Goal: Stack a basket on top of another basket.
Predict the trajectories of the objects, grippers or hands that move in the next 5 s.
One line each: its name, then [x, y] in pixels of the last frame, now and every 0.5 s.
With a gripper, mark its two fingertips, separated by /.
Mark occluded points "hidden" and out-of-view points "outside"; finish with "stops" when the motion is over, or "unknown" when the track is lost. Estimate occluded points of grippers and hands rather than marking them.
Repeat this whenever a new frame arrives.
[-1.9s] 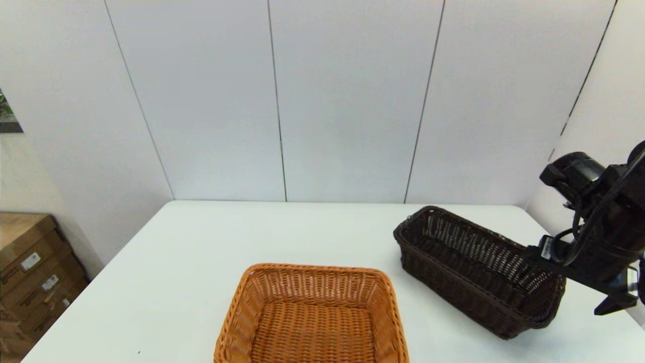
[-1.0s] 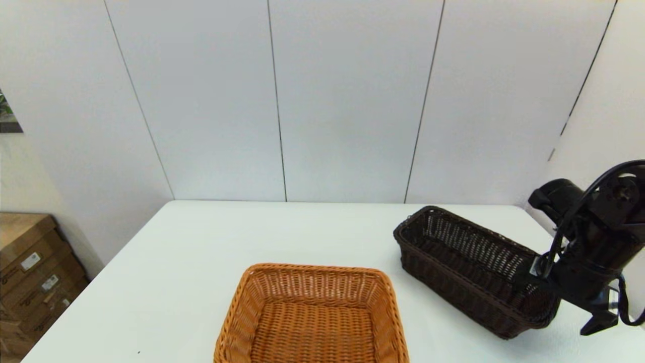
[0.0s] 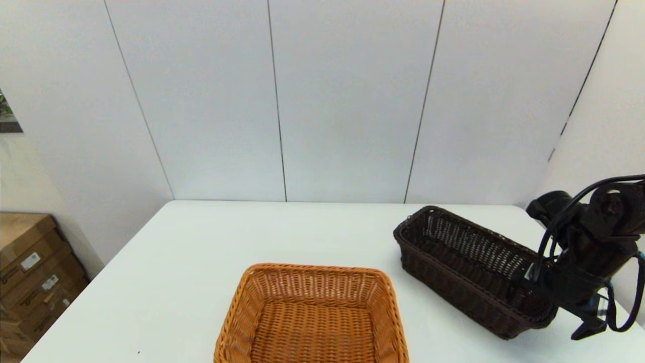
dark brown wicker basket: [478, 270] [478, 270] [478, 270] [475, 268] [475, 268] [475, 264] [474, 259] [473, 249] [474, 236] [452, 241] [424, 255]
robot's right gripper: [510, 297]/[570, 333] [509, 295]/[568, 331] [519, 301]/[564, 329] [534, 310]/[542, 315] [534, 311]/[542, 316] [534, 301]/[541, 306] [531, 286]/[537, 291] [529, 274]/[534, 280] [535, 260]/[541, 267] [525, 260]/[531, 266] [503, 267]/[510, 273]

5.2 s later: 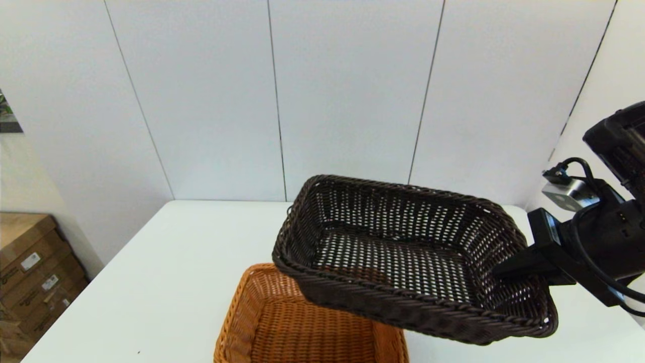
dark brown wicker basket: [413, 261] [380, 289] [352, 301] [324, 302] [290, 309] [266, 308] [272, 300] [275, 298] [280, 293] [291, 289] [297, 289]
robot's right gripper: [495, 277]/[502, 282] [474, 307]/[481, 312] [457, 311]/[465, 316] [430, 304]/[438, 309] [397, 309]/[405, 313] [376, 309]/[384, 313] [369, 302]/[377, 306] [371, 299]/[379, 303] [371, 295]/[378, 299] [375, 289]/[382, 293] [384, 285]/[391, 289]

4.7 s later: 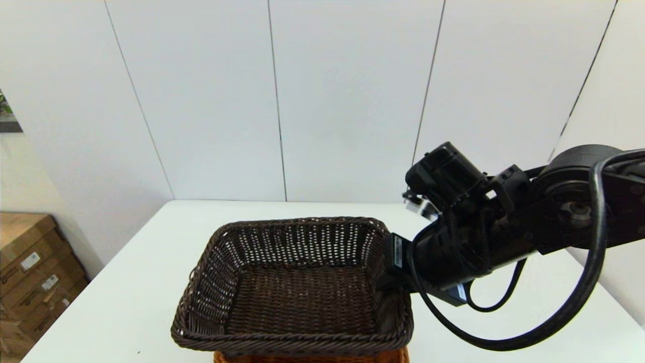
dark brown wicker basket: [296, 288] [298, 289] [301, 290] [302, 290] [302, 292] [303, 296] [308, 299] [313, 301] stops
robot's right gripper: [380, 286]/[387, 289] [384, 287]/[391, 290] [381, 287]/[388, 290] [380, 289]/[386, 292] [378, 291]/[385, 294] [380, 295]/[386, 298] [384, 298]/[391, 301] [387, 302]/[394, 304] stops

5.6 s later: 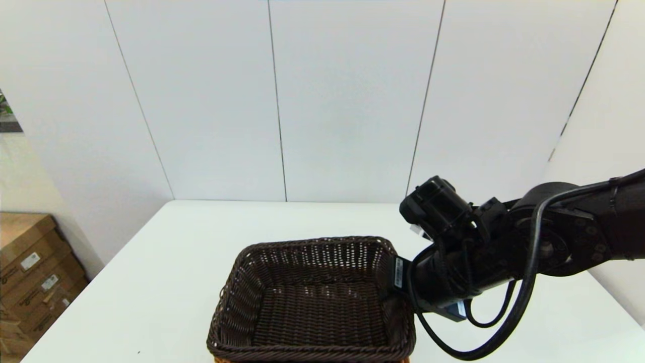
robot's right gripper: [380, 298]/[405, 308] [372, 294]/[414, 311] [372, 282]/[421, 302] [384, 255]/[436, 272] [433, 206]/[488, 207] [540, 208]/[602, 182] outside outside outside outside outside

